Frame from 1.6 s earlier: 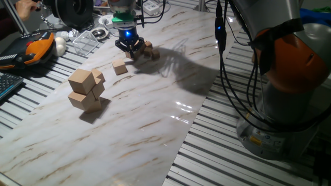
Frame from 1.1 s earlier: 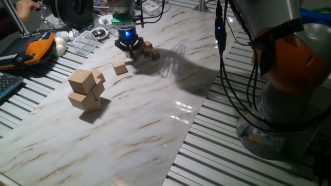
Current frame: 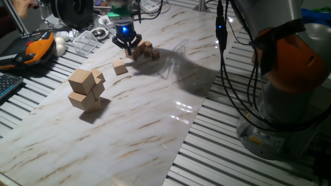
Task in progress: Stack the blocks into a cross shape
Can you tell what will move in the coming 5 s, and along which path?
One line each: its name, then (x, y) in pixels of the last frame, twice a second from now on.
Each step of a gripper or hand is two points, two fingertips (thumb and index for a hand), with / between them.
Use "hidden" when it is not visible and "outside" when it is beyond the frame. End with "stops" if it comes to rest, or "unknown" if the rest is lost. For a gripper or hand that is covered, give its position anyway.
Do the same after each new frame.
gripper: (129, 54)/(129, 54) (129, 44)/(129, 44) (131, 40)/(131, 40) (132, 42)/(132, 42) (131, 43)/(134, 42) (128, 44)/(136, 38) (127, 45)/(136, 35) (129, 44)/(137, 34) (128, 45)/(138, 36) stops

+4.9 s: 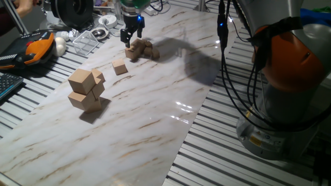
gripper: (127, 46)/(138, 37) (126, 46)/(137, 37) (126, 46)/(134, 41) (125, 49)/(129, 46) (126, 50)/(126, 50) (126, 52)/(126, 52) stops

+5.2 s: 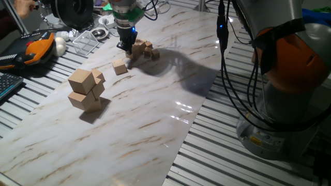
gripper: (128, 53)/(128, 53) (127, 47)/(127, 47) (134, 38)/(134, 38) (140, 38)/(140, 38) (140, 39)/(140, 39) (140, 39)/(140, 39) (142, 37)/(142, 37) (144, 36)/(144, 36) (143, 38)/(143, 38) stops

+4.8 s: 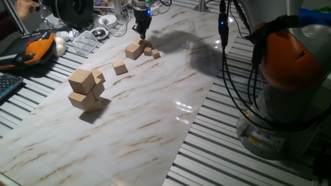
operator's hand: (35, 9)/(38, 5) (35, 10)/(38, 5) (35, 10)/(38, 6) (35, 10)/(38, 6) (35, 10)/(38, 6) (35, 10)/(38, 6) (35, 10)/(38, 6) (35, 10)/(38, 6) (31, 7)/(35, 3) (29, 4)/(32, 1) (27, 5)/(30, 2)
gripper: (142, 38)/(142, 38) (142, 39)/(142, 39) (142, 40)/(142, 40) (141, 41)/(141, 41) (142, 41)/(142, 41) (142, 41)/(142, 41) (142, 41)/(142, 41) (142, 41)/(142, 41) (142, 37)/(142, 37) (140, 30)/(140, 30) (136, 30)/(136, 30)

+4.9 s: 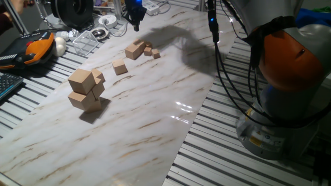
gripper: (136, 30)/(136, 30) (135, 31)/(135, 31) (132, 34)/(134, 34) (128, 34)/(137, 34) (124, 32)/(138, 31) (125, 31)/(139, 33) (127, 33)/(137, 35) (128, 33)/(137, 36) (130, 36)/(138, 39) (129, 36)/(139, 42) (129, 37)/(138, 45)

